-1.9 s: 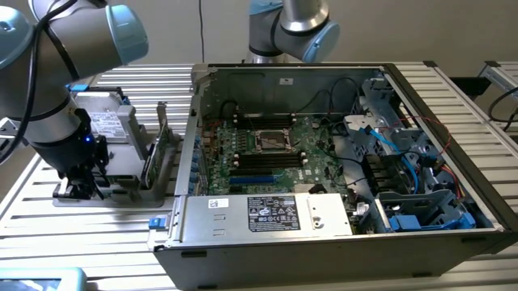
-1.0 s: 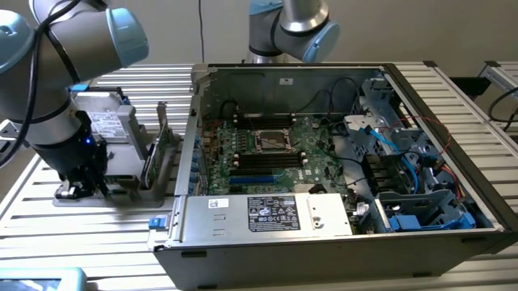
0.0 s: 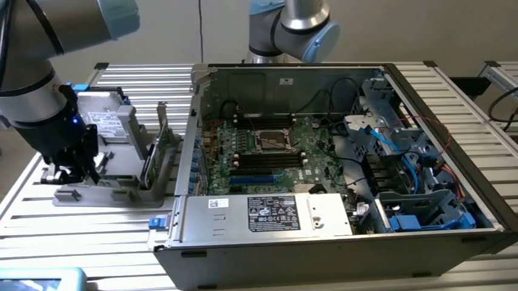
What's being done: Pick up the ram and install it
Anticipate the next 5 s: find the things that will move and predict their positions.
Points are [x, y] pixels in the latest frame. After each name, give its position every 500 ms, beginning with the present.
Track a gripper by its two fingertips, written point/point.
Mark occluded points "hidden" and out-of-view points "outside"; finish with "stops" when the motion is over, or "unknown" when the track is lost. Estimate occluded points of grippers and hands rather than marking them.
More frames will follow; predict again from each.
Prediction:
green RAM stick: [87, 183] [80, 175] [76, 167] [77, 160] [77, 153] [77, 146] [78, 139] [86, 132] [97, 125] [112, 119] [128, 118]
gripper: [93, 180]/[92, 182] [87, 173]/[86, 175] [82, 165]/[81, 167] [77, 158]/[76, 160] [74, 151]/[73, 153] [80, 144]/[79, 146] [91, 138]/[90, 140] [100, 130]/[99, 132] [112, 123]/[111, 125] [127, 119]/[126, 121] [143, 117]/[142, 120]

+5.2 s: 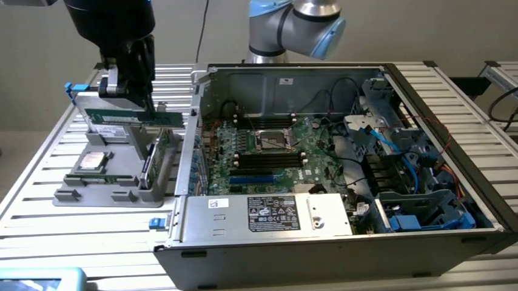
green RAM stick: [134, 117] [151, 117] [167, 116] [184, 115] [201, 115] [217, 115] [232, 114] [245, 112] [254, 108] [263, 104] [269, 101]
gripper: [149, 117]/[149, 119] [166, 117]/[165, 119] [182, 116]/[182, 118] [198, 116]/[198, 118] [215, 115]/[214, 117] [231, 115]/[231, 117] [247, 115]/[247, 117] [258, 112]/[258, 114] [269, 108]/[269, 109] [276, 103]/[276, 105] [281, 98]/[281, 100]

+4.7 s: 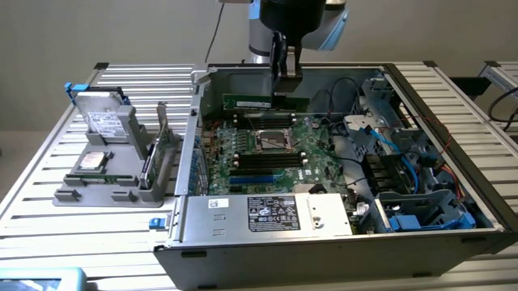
gripper: [278, 101]/[278, 103] [283, 97]/[283, 98] [283, 95]/[284, 97] [282, 93]/[282, 94] [281, 92]/[281, 93] [280, 92]/[280, 94] [280, 95]/[280, 96] [279, 99]/[279, 100] [279, 101]/[279, 103] [279, 105]/[279, 107] [279, 109]/[279, 110]

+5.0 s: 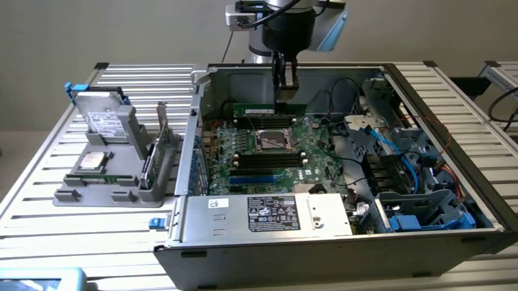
green RAM stick: [270, 110] [271, 113] [271, 116] [271, 117] [271, 118] [271, 119] [273, 122] [274, 124] [274, 127] stops
gripper: [279, 109]/[279, 110] [280, 113]/[280, 114] [280, 116]/[280, 117] [280, 117]/[280, 118] [280, 117]/[280, 119] [280, 118]/[280, 120] [281, 121]/[282, 122] [282, 123]/[283, 125] [282, 125]/[283, 127] [282, 127]/[283, 129] [282, 130]/[283, 131]

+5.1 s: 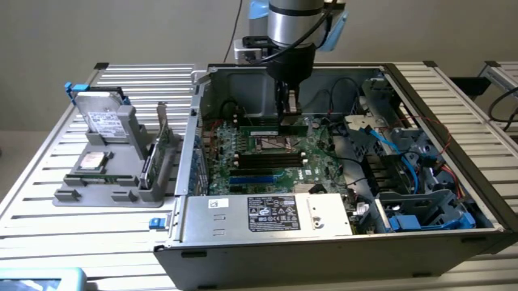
green RAM stick: [274, 131] [274, 133] [274, 135] [274, 136] [274, 138] [274, 139] [273, 140] [273, 143] [273, 145] stops
gripper: [282, 130]/[282, 132] [282, 132]/[282, 133] [282, 134]/[282, 135] [282, 135]/[282, 137] [282, 137]/[282, 139] [282, 138]/[282, 139] [281, 139]/[282, 141] [281, 142]/[282, 143] [281, 143]/[281, 145] stops

